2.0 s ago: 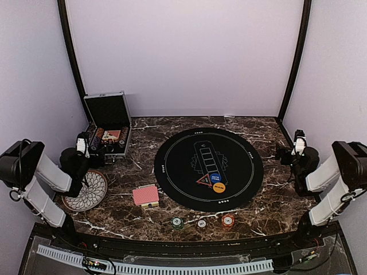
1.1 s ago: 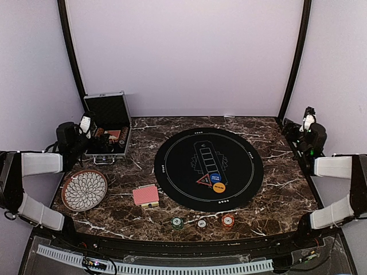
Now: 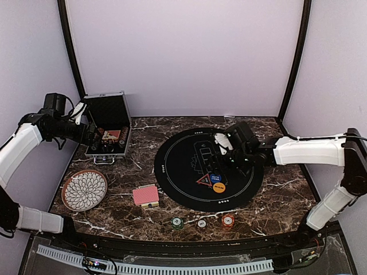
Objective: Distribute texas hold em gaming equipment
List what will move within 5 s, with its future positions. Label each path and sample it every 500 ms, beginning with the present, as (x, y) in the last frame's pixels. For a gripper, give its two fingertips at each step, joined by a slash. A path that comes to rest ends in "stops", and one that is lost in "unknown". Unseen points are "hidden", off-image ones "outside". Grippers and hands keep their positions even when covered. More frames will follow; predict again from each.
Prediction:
red and black triangular all-in marker: (205, 180) (205, 180) (202, 179) (202, 176) (201, 175) (201, 175) (198, 175) (188, 177) (179, 179) (175, 180) (175, 180)
right gripper: (209, 170)/(213, 161) (208, 187)/(213, 177) (206, 185)/(210, 176) (202, 181)/(205, 174) (200, 180)/(203, 172) (200, 180)/(203, 172) (198, 180)/(201, 172) (189, 182)/(192, 173) (180, 184)/(183, 175) (185, 179)/(190, 168) (214, 181)/(220, 175)

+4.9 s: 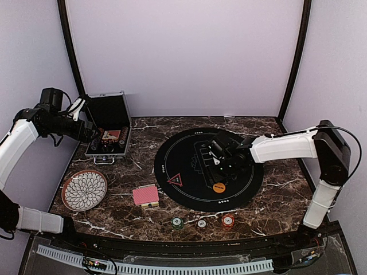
orange big blind button: (219, 187) (219, 187) (219, 187) (219, 187) (219, 187) (219, 187) (219, 187) (219, 187) (223, 189) (235, 193) hidden
right gripper: (214, 181)/(220, 175) (214, 183)/(220, 178) (212, 180)/(218, 175) (207, 168)/(213, 163) (206, 163)/(212, 157) (206, 158)/(211, 151) (214, 180)/(222, 174) (214, 189)/(222, 184) (219, 191)/(227, 187) (231, 194)/(239, 190) (225, 205)/(235, 204)

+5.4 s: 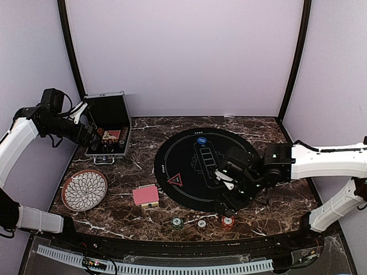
red poker chip: (228, 220) hidden hidden hidden hidden hidden hidden hidden (170, 168) stops
right gripper: (218, 214)/(231, 216) (220, 222)/(231, 225) (221, 227)/(232, 230) (222, 223)/(232, 227) (221, 219)/(231, 222) (219, 190)/(226, 194) (176, 164)/(183, 167) (167, 169)/(174, 173) (165, 169)/(174, 172) (171, 159)/(181, 163) (211, 200)/(222, 205)

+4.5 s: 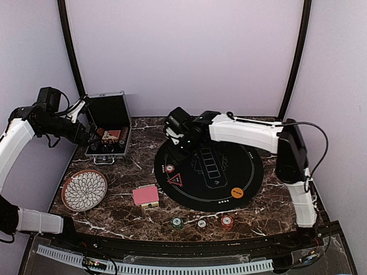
right gripper: (171, 159)/(181, 162) (214, 204)/(225, 208) (218, 220)/(229, 224) (220, 222)/(230, 226) (221, 222)/(232, 226) (221, 220)/(231, 223) (221, 185)/(230, 188) (214, 147)/(222, 148) (210, 141)/(218, 142) (210, 143)/(219, 145) (209, 137)/(218, 140)

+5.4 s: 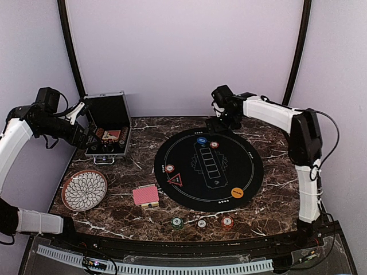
red poker chip: (227, 221) (227, 221) (227, 221) hidden hidden hidden hidden hidden hidden hidden (251, 187)
right gripper: (207, 128)/(217, 131) (212, 174)/(222, 178) (217, 219)/(228, 224) (220, 226)/(231, 230) (221, 225)/(232, 228) (222, 224)/(232, 228) (229, 207)/(238, 210) (240, 194)/(249, 196) (246, 188)/(255, 190) (246, 188)/(256, 189) (240, 183)/(252, 185)

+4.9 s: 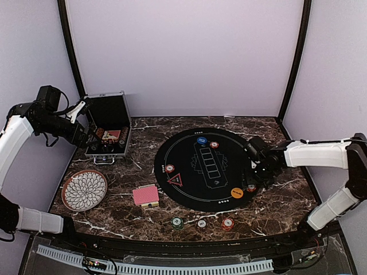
black and white poker chip: (202, 223) (202, 223) hidden hidden hidden hidden (161, 272) stops
black and white poker chip: (202, 223) (202, 223) hidden hidden hidden hidden (184, 242) stops
black and white poker chip: (202, 224) (202, 224) hidden hidden hidden hidden (179, 245) stops
black and white poker chip: (202, 224) (202, 224) hidden hidden hidden hidden (194, 244) stops
black and white poker chip: (202, 225) (202, 225) hidden hidden hidden hidden hidden hidden hidden (192, 229) (190, 234)
right gripper: (244, 183)/(256, 184) (216, 197)/(228, 198) (196, 225)/(210, 230) (195, 228)/(209, 232) (196, 227)/(208, 231) (196, 227)/(208, 231) (196, 228)/(208, 232) (196, 228)/(208, 232) (196, 226)/(208, 231) stops

